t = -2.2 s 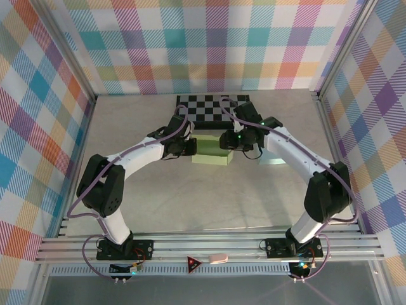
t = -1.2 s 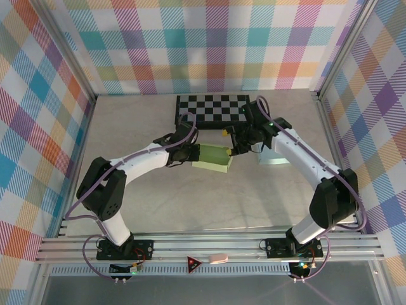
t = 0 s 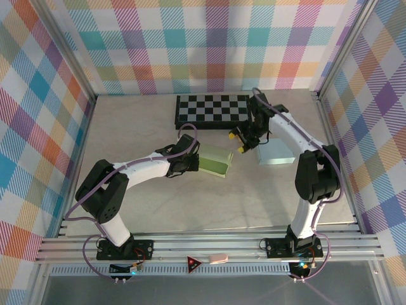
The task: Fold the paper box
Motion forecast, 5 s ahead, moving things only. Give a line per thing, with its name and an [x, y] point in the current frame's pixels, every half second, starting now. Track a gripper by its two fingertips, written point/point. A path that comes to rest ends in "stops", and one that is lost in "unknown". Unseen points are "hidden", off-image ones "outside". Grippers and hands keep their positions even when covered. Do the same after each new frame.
robot's left gripper: [192, 163]/[193, 163] [194, 160]/[195, 160] [194, 161]/[197, 161] [191, 163]/[200, 162] [192, 123]/[203, 122] [191, 151]/[201, 152] [191, 156]/[201, 157] [196, 156]/[201, 156] [197, 156]/[200, 155] [194, 156]/[197, 156] [193, 156]/[195, 156]
robot's right gripper: [231, 139]/[237, 148] [226, 150]/[232, 159] [226, 157]/[230, 162] [226, 159]/[230, 163] [228, 158]/[235, 165] [225, 158]/[234, 165] [227, 162]/[236, 168] [230, 159]/[237, 163] [229, 149]/[239, 157] [225, 154]/[235, 162] [217, 148]/[224, 156]

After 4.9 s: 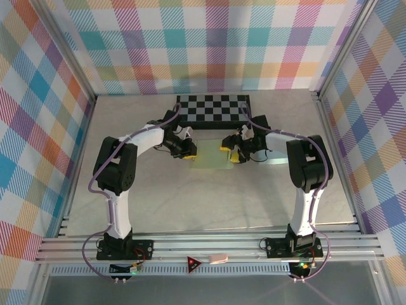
light green paper box: [211, 154] [211, 155] [211, 157] [215, 159] [220, 162] stops
robot's left gripper: [193, 157]/[195, 156] [184, 148]/[193, 146] [200, 130]/[213, 137] [197, 148]/[205, 170] [205, 154]/[211, 175] [210, 154]/[216, 172] [212, 155]/[217, 169] [215, 157]/[218, 166] stops
robot's right gripper: [220, 149]/[227, 158] [217, 145]/[221, 152] [220, 151]/[223, 160] [224, 159]/[228, 168] [224, 160]/[228, 169] [226, 157]/[231, 170] [233, 148]/[240, 164] [251, 143]/[259, 151] [251, 143]/[258, 143] [240, 148]/[246, 145] [242, 148]/[243, 147]

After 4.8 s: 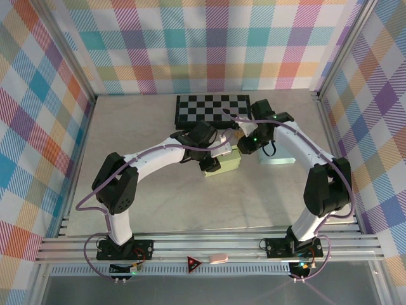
robot's left gripper: [215, 158]/[218, 166] [215, 158]/[218, 166] [215, 157]/[218, 166] [215, 158]/[218, 165] [213, 155]/[218, 165] [209, 152]/[216, 162] [196, 138]/[210, 147] [182, 136]/[189, 136] [191, 151]/[195, 152] [192, 153]/[197, 156] [191, 152]/[197, 155]
robot's right gripper: [241, 149]/[244, 147] [241, 148]/[241, 148] [240, 148]/[240, 147] [239, 148]/[239, 148] [239, 151]/[239, 151] stops

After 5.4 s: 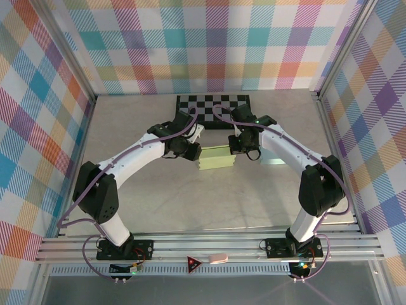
robot's right gripper: [236, 150]/[236, 150] [236, 150]/[236, 150] [237, 149]/[237, 149] [238, 149]/[238, 149] [238, 149]/[238, 149] [237, 152]/[238, 151] [226, 146]/[238, 149] [233, 139]/[239, 153] [233, 147]/[235, 155] stops

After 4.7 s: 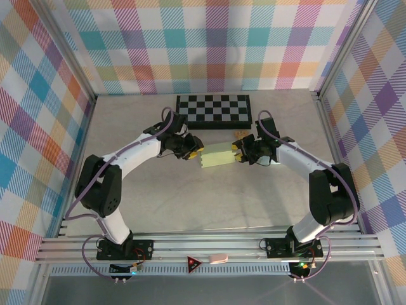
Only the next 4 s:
light green paper box: [218, 154] [218, 154] [219, 154] [219, 155] [221, 161] [224, 168] [226, 173] stops
robot's left gripper: [197, 153]/[202, 149] [199, 153]/[202, 150] [200, 153]/[203, 150] [199, 153]/[203, 150] [186, 143]/[203, 132] [177, 141]/[194, 131] [139, 142]/[162, 138] [127, 157]/[148, 154] [130, 156]/[151, 154]
robot's right gripper: [233, 149]/[235, 155] [233, 149]/[236, 156] [222, 140]/[229, 158] [219, 146]/[223, 159] [225, 160]/[229, 173] [234, 158]/[245, 179] [281, 142]/[304, 152] [271, 154]/[292, 157] [270, 147]/[290, 148]

